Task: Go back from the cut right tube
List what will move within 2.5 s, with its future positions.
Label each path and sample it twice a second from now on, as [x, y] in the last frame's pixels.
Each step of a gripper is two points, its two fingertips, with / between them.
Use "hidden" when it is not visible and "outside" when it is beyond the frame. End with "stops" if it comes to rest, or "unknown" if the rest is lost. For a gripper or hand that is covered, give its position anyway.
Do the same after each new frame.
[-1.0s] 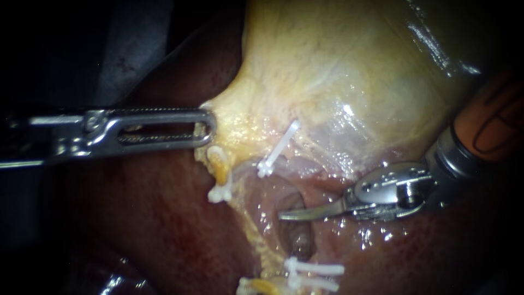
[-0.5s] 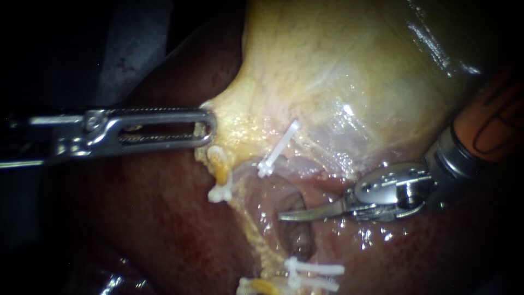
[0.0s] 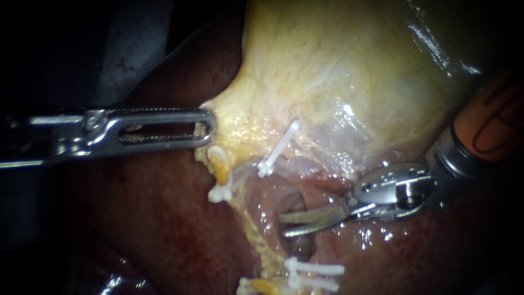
yellowish gallbladder: [348, 86] [348, 86] [348, 86] [348, 86] [353, 88] [361, 92]
left gripper: [211, 114]/[213, 136] [212, 113]/[213, 136] [210, 112]/[212, 134] [214, 113]/[215, 135] [224, 126]/[223, 148] [268, 156]/[265, 177]
right gripper: [279, 219]/[285, 234] [289, 205]/[300, 242] [314, 197]/[328, 238] [359, 140]/[377, 188] [364, 134]/[382, 184] [368, 135]/[386, 184]

